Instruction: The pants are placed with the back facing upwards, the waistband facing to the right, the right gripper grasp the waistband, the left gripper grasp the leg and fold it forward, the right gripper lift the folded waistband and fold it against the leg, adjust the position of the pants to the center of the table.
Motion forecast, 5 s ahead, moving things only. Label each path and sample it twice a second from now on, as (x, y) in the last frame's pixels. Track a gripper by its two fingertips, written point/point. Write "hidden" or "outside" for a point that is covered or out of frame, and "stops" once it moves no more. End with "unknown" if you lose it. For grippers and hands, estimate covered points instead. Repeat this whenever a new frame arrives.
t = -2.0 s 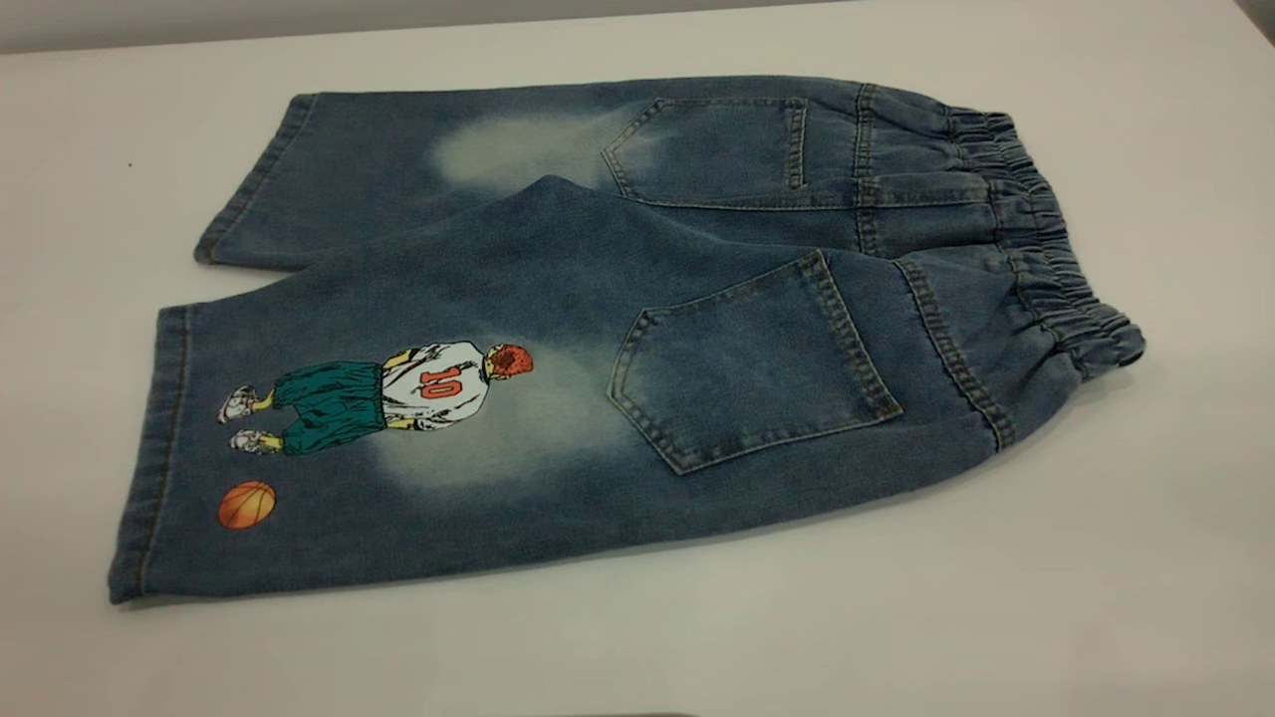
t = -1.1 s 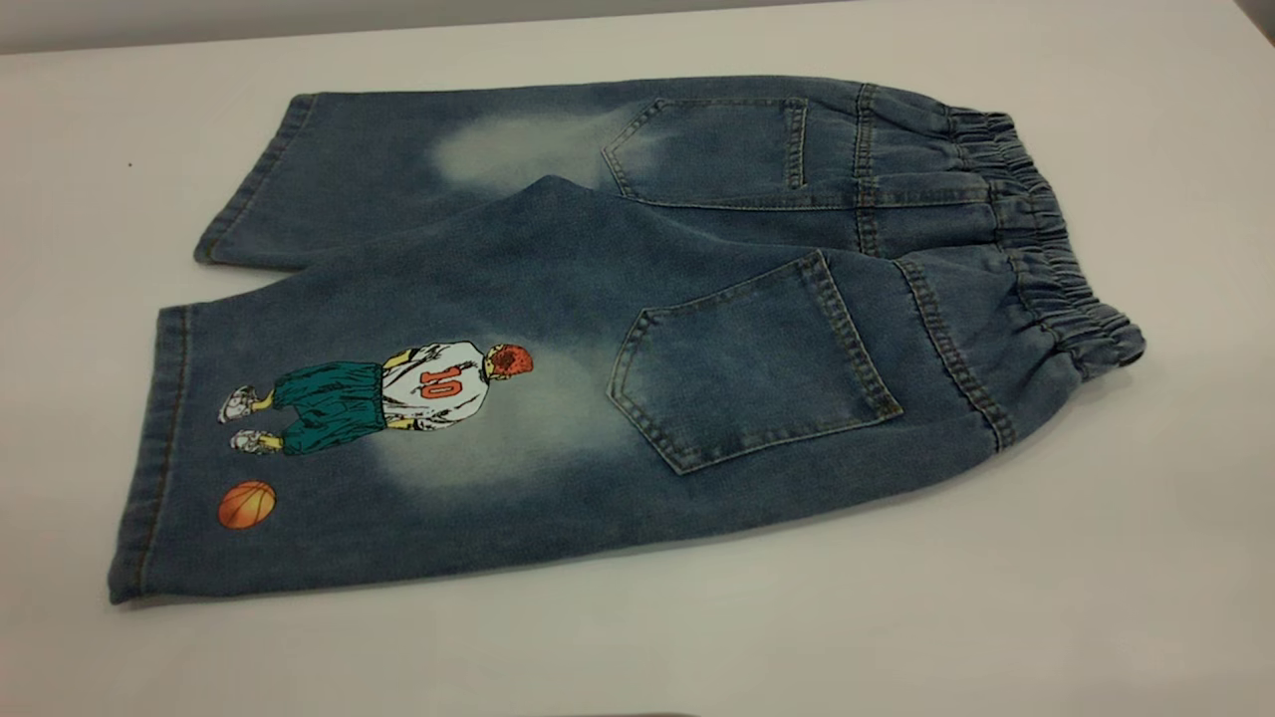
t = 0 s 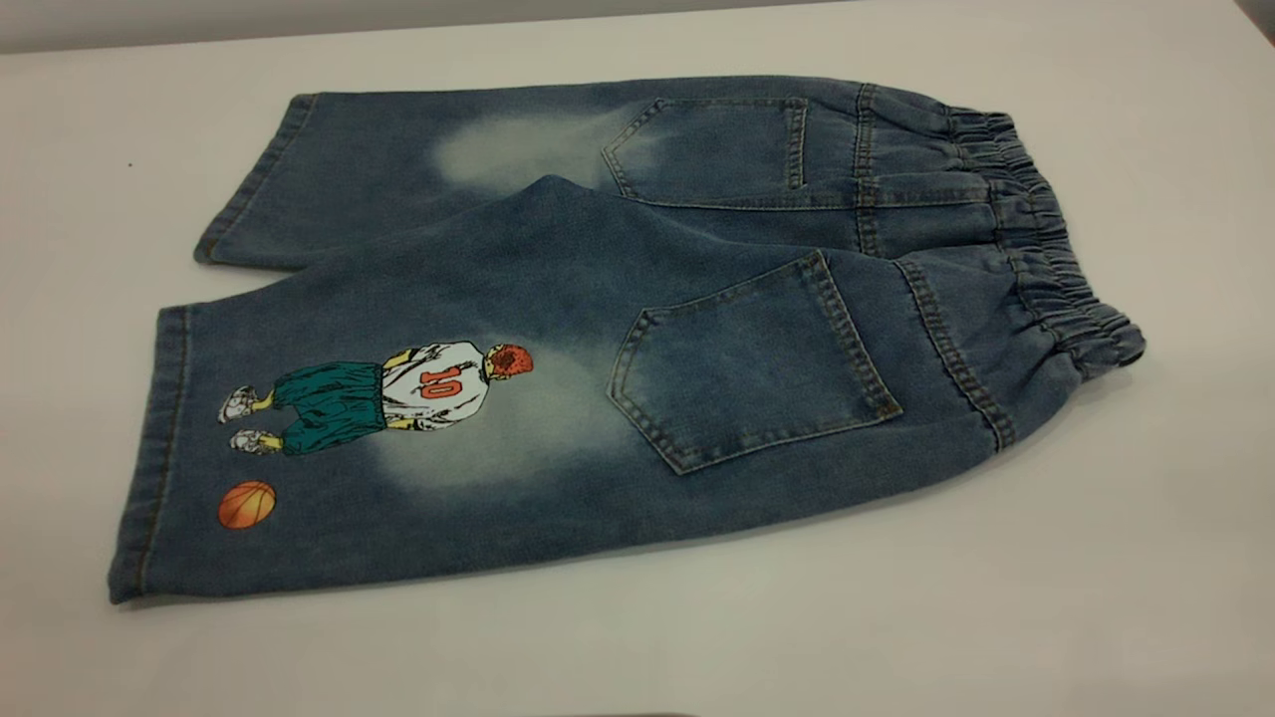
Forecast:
robot's left gripper: outside outside outside outside outside outside outside/(30, 193) outside/(30, 188) stops
robot's right gripper: outside outside outside outside outside (1166, 121)/(1257, 186) (1039, 291)/(1114, 357) (1073, 310)/(1142, 377) (1096, 306)/(1166, 372) (1078, 320)/(1145, 385) (1053, 306)/(1112, 370)

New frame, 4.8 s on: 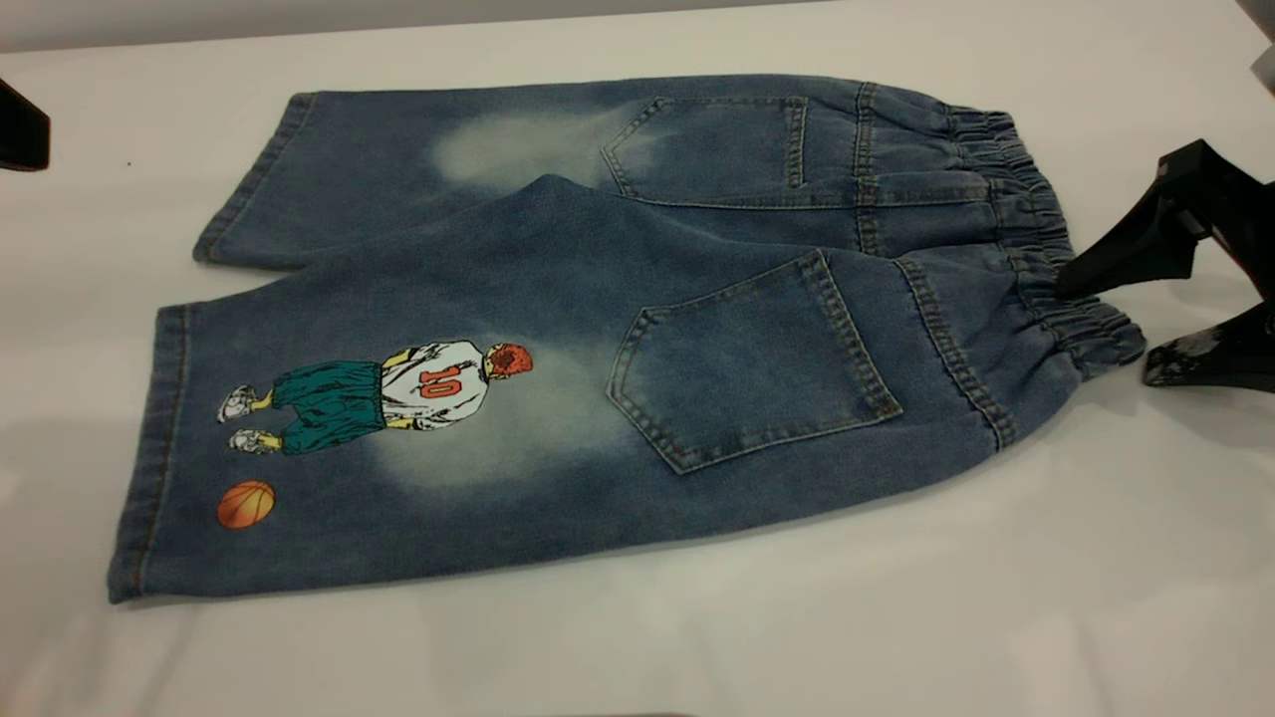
blue denim pants: (608, 329) (604, 329) (601, 329) (601, 329) (600, 329) (600, 329) (596, 329) (587, 275) (576, 211) (574, 159) (597, 138)
robot's left gripper: outside/(32, 181) outside/(30, 177) (15, 393)/(105, 373) (65, 566)/(156, 546) (72, 591)/(162, 573) (78, 621)/(165, 603) (134, 591)/(142, 589) (114, 254)/(121, 252) (122, 148)/(129, 146) (203, 106)/(209, 105) (307, 63)/(313, 62)
robot's right gripper: (1068, 303)/(1133, 366) (1068, 340)/(1093, 367) (1065, 343)/(1068, 347) (1064, 345)/(1067, 349) (1064, 346)/(1067, 350) (1064, 346)/(1067, 350) (1046, 333)/(1050, 337) (1036, 153)/(1038, 158) (1059, 23)/(1062, 28) (1048, 31)/(1050, 35) (1047, 13)/(1050, 17)

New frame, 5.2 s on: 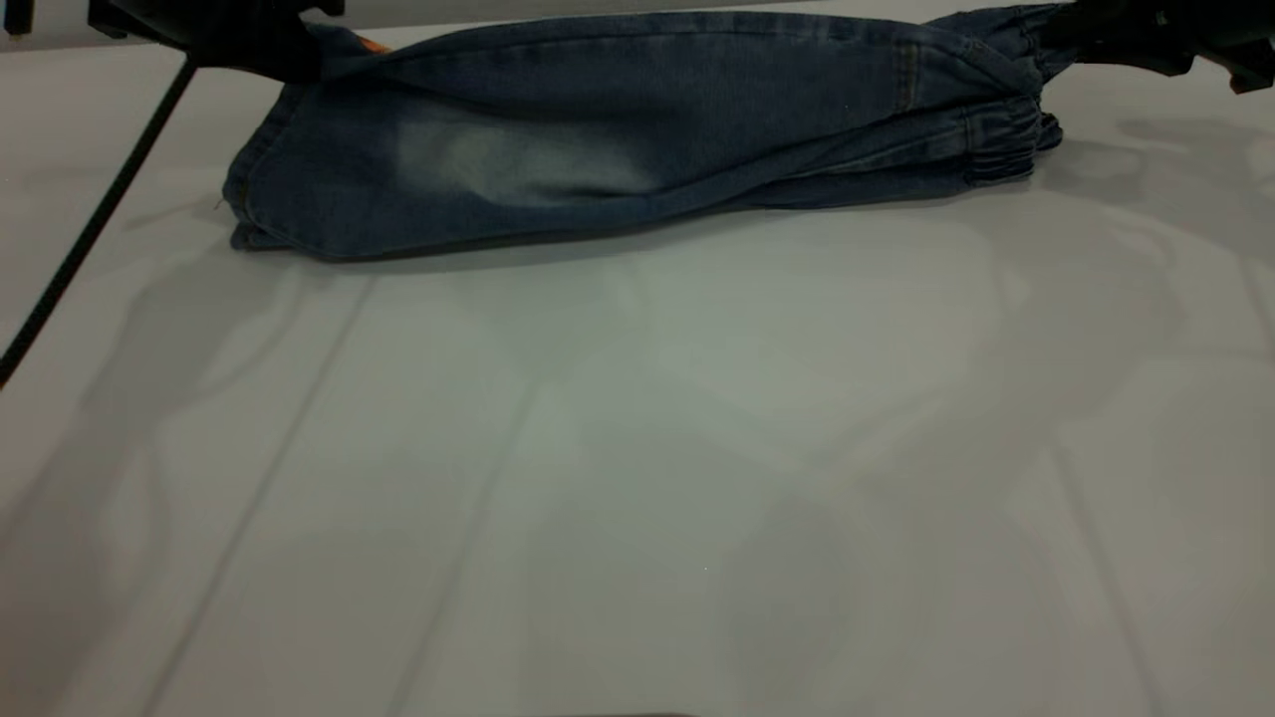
blue denim pants: (608, 127) (624, 129) (641, 131) (647, 131) (647, 131) (630, 131) (601, 130) (574, 129) stops
robot's left gripper: (303, 68)/(309, 68) (278, 59)/(284, 60) (268, 54)/(287, 57) outside (270, 59)/(327, 62) (279, 55)/(337, 55) (285, 53)/(343, 51) (362, 87)/(419, 88) (457, 153)/(513, 162) (541, 87)/(596, 99) (501, 103)/(555, 116)
robot's right gripper: (1049, 43)/(1052, 46) (1038, 34)/(1042, 37) (1033, 1)/(1066, 29) (1031, 43)/(1083, 99) (1035, 79)/(1088, 120) (963, 94)/(1014, 120) (949, 117)/(987, 139) (926, 137)/(928, 139) (957, 76)/(959, 78) (975, 47)/(989, 64) (924, 92)/(972, 143)

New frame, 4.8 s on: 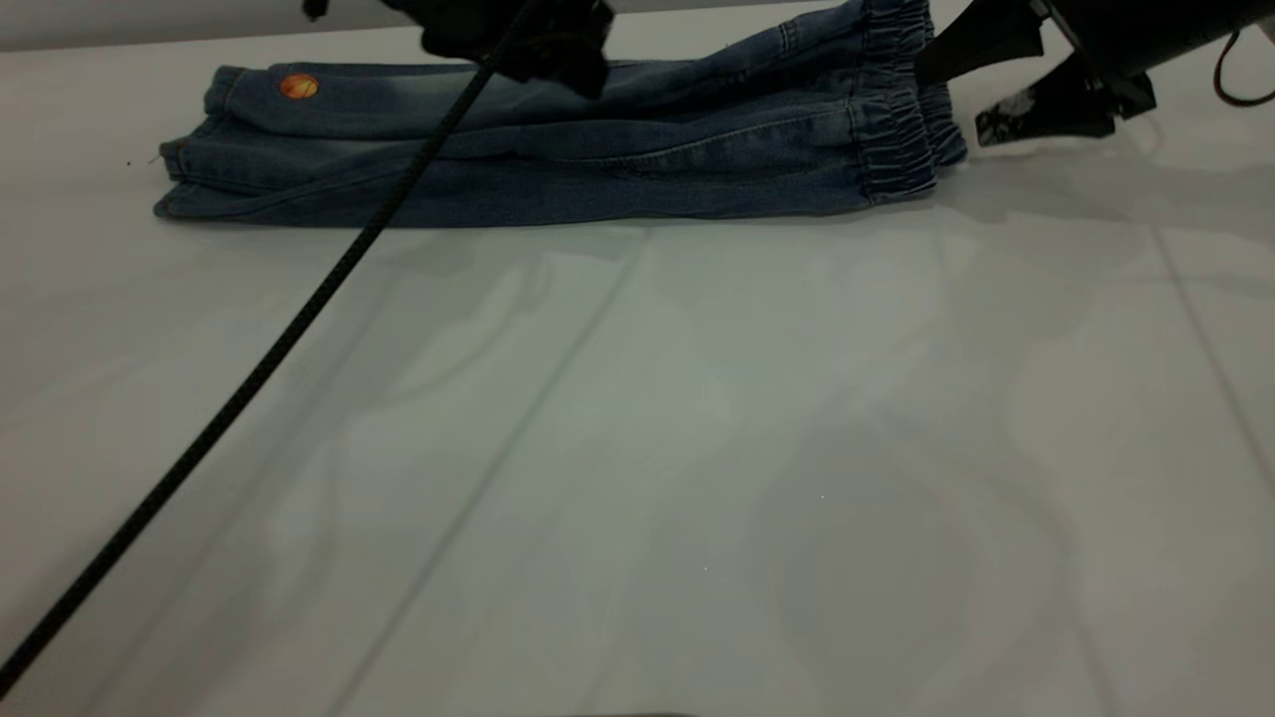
blue denim pants: (574, 129) (574, 129) (568, 127) (587, 120) (669, 109) (682, 108) (693, 112) (703, 119) (639, 132) (572, 145) (526, 162)
robot's left gripper: (540, 69)/(595, 82) (502, 151)/(553, 165) (516, 169)/(567, 183) (524, 175)/(575, 190) (531, 88)/(584, 102) (421, 121)/(472, 131) (443, 180)/(494, 186) (583, 197)/(633, 208) (381, 32)/(435, 40) outside outside
robot's right gripper: (926, 80)/(967, 125) (919, 96)/(966, 143) (839, 131)/(890, 165) (852, 149)/(857, 152) (1011, 4)/(1014, 6) outside outside outside outside outside outside

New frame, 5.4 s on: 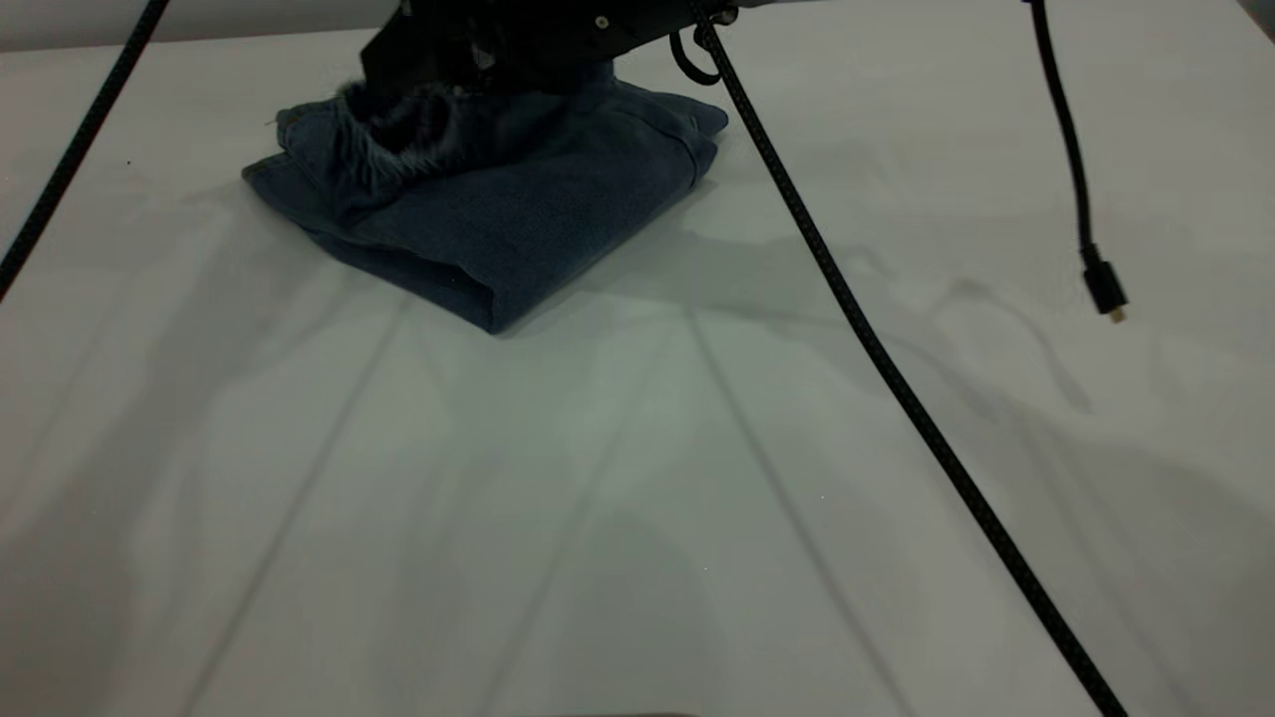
blue denim pants: (490, 175) (486, 167) (484, 163) (487, 170) (498, 175) (524, 173) (550, 171) stops
robot's left gripper: outside outside (411, 59)/(445, 99) (460, 144)/(475, 191) (497, 199)/(538, 226) (558, 201)/(616, 198) (598, 157)/(657, 144) (414, 2)/(477, 21) outside outside outside
robot's right gripper: (379, 71)/(434, 79) (513, 15)/(583, 33) outside outside/(789, 7) outside/(791, 1) outside outside outside outside outside outside

